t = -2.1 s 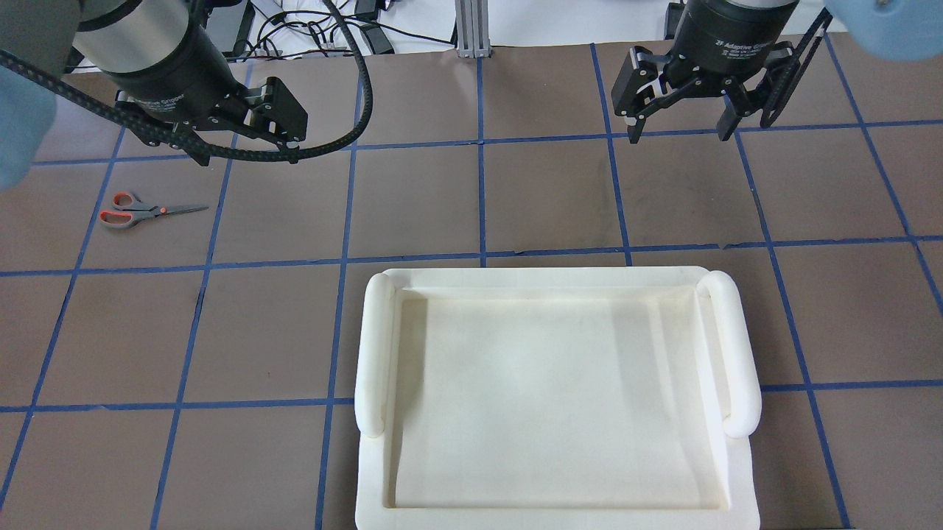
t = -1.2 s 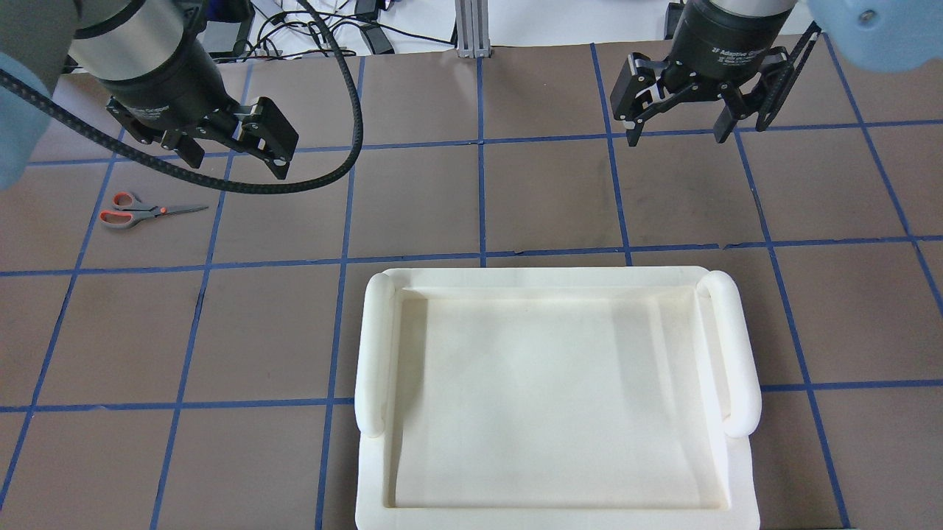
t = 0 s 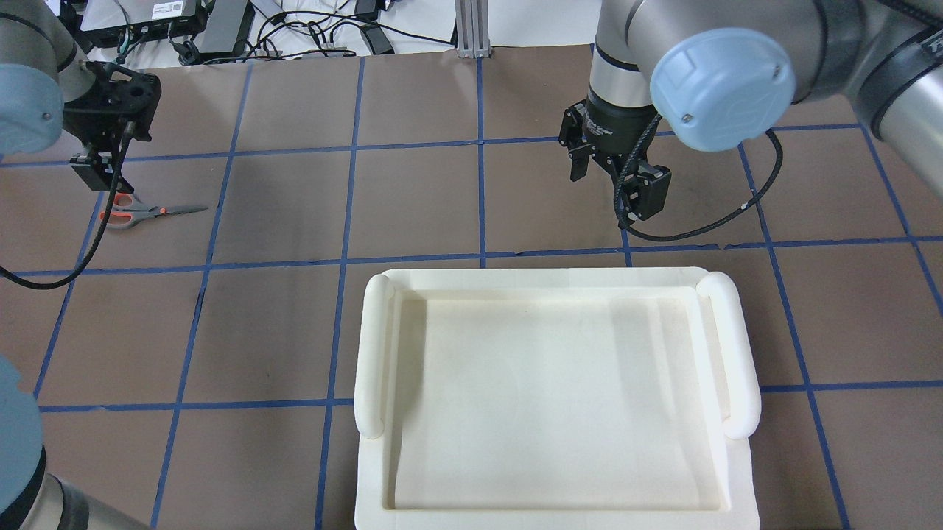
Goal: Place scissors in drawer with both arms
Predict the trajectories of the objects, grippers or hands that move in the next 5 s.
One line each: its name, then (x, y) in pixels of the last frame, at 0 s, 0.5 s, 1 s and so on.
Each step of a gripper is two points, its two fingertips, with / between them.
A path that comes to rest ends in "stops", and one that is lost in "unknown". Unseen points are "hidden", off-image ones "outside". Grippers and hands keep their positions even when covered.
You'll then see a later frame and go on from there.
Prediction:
orange-handled scissors: (146, 211) (146, 211) (146, 211) (146, 211) (146, 211) (146, 211) (146, 211) (146, 210) (146, 204) (146, 198) (147, 185)
robot's left gripper: (151, 144)/(134, 190) (160, 164)/(137, 205) (150, 186)/(133, 227) (148, 194)/(139, 234) (153, 191)/(141, 230) (157, 191)/(145, 229) (159, 199)/(150, 226) (159, 205)/(153, 221) (156, 201)/(151, 215) (157, 193)/(152, 207) (159, 179)/(154, 193)
robot's right gripper: (575, 183)/(616, 227) (543, 206)/(568, 252) (529, 223)/(543, 268) (517, 228)/(524, 272) (517, 232)/(524, 274) (521, 243)/(528, 284) (522, 252)/(529, 291) (522, 255)/(529, 294) (523, 263)/(529, 301) (523, 270)/(529, 307) (517, 262)/(524, 300)

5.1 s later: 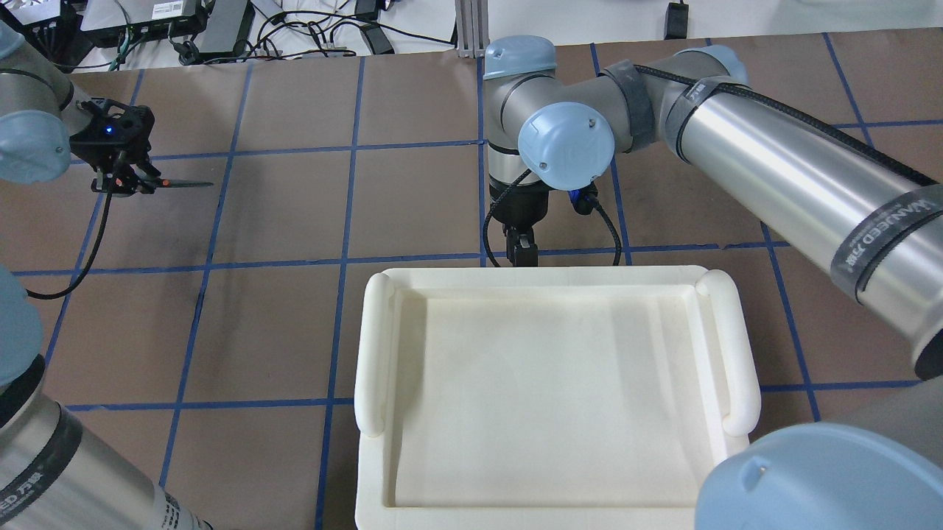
orange-handled scissors: (147, 183) (151, 177) (175, 160) (238, 150) (257, 155) (273, 164) stops
wooden drawer with white handle: hidden (528, 337) (528, 323) (528, 304) (529, 291) (530, 275) (530, 264) (530, 254) (530, 250) stops
robot's left gripper: (159, 177)/(154, 191) (166, 168)/(160, 183) (187, 149)/(179, 166) (245, 142)/(238, 161) (293, 149)/(286, 169) (283, 159)/(277, 178) stops
robot's right gripper: (516, 261)/(523, 299) (512, 245)/(522, 284) (509, 230)/(521, 270) (508, 215)/(523, 254) (510, 198)/(526, 236) (513, 185)/(531, 222) (511, 174)/(532, 210) (508, 164)/(528, 200) (507, 161)/(529, 197) (508, 162)/(530, 197) (511, 145)/(533, 183)

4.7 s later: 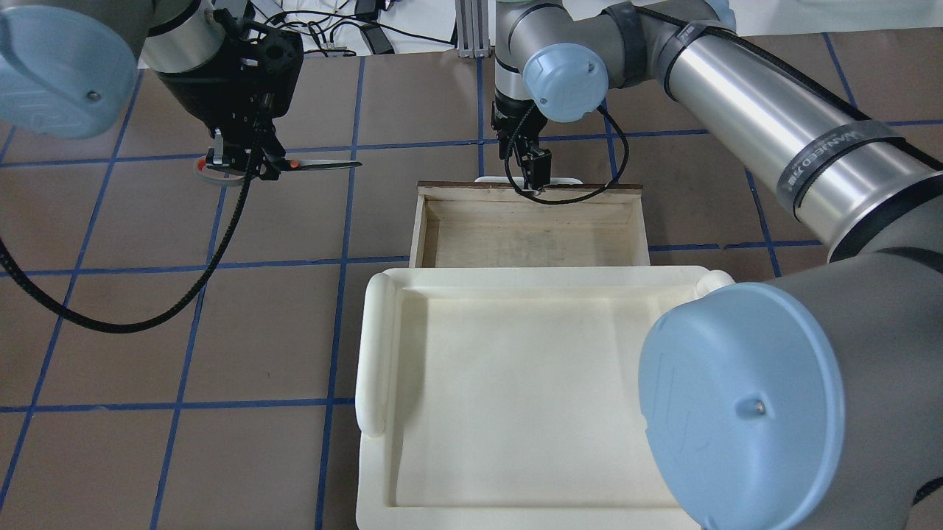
orange-handled scissors: (270, 166) (272, 165) (289, 165) (342, 179) (423, 191) (457, 205) (478, 227) (489, 252) (496, 264) stops
robot's left gripper: (280, 158)/(274, 177) (283, 157)/(277, 177) (303, 158)/(298, 177) (362, 172)/(359, 191) (427, 185)/(425, 204) (475, 205)/(475, 223) (494, 230)/(494, 248) (496, 248)/(496, 266) (501, 260)/(501, 278) (503, 266)/(502, 284) (502, 264)/(502, 291)
robot's right gripper: (508, 158)/(530, 194) (513, 135)/(536, 175) (526, 123)/(557, 163) (558, 98)/(615, 129) (598, 88)/(675, 99) (604, 83)/(683, 90) (594, 80)/(672, 86) (614, 74)/(691, 82) (629, 85)/(709, 93) (633, 91)/(713, 98) (634, 100)/(715, 106)

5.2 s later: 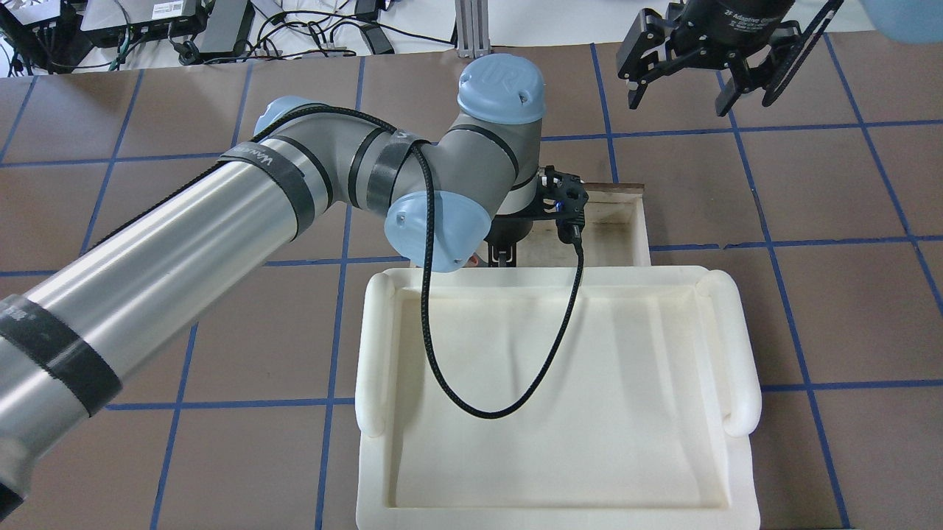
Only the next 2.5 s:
robot's left gripper: (502, 252)/(503, 293) (478, 158)/(487, 215) (324, 93)/(362, 141) (232, 130)/(301, 137) (219, 181)/(294, 178) (229, 180)/(304, 176)
robot's right gripper: (635, 102)/(715, 109) (647, 120)/(729, 125) (660, 135)/(745, 137) (658, 138)/(743, 141) (658, 151)/(743, 153) (658, 152)/(743, 154)

